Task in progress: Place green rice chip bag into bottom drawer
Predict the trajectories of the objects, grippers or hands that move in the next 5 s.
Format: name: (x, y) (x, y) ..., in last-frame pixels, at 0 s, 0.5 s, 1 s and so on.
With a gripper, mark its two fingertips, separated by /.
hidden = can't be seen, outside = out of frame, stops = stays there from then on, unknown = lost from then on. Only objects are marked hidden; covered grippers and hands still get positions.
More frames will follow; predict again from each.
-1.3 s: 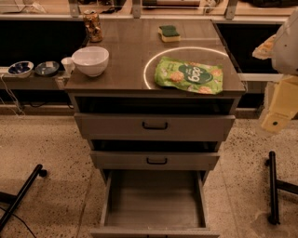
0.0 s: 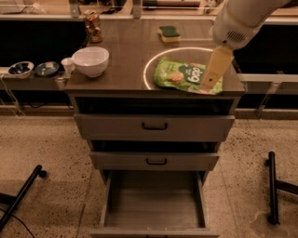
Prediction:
green rice chip bag: (189, 76) (189, 76) (189, 76) (187, 77) (184, 79) (184, 98) (183, 117) (180, 125) (179, 135) (178, 147) (177, 159)
robot gripper: (204, 90)/(210, 33) (193, 94)/(200, 44) (187, 98)/(194, 54) (186, 99)/(190, 64) (185, 93)/(188, 78) (188, 101)/(190, 92) (186, 116)/(188, 109) (185, 123)/(186, 115) (184, 135)/(186, 127) (185, 149)/(186, 140) (186, 163)/(187, 153)

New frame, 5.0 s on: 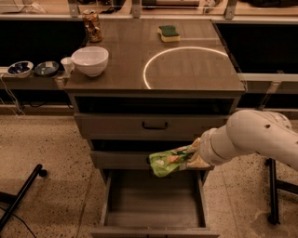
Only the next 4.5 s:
green rice chip bag: (177, 159) (172, 172) (168, 190) (163, 191) (157, 192) (148, 197) (145, 198) (144, 198) (144, 202) (145, 205)
robot gripper: (186, 163)/(187, 153) (180, 176)/(182, 167) (175, 196)/(177, 189) (168, 197)/(171, 190) (162, 198)/(164, 191) (154, 204)/(158, 197) (152, 204)/(156, 198) (149, 204)/(153, 198) (148, 208)/(153, 195) (148, 212)/(155, 192)

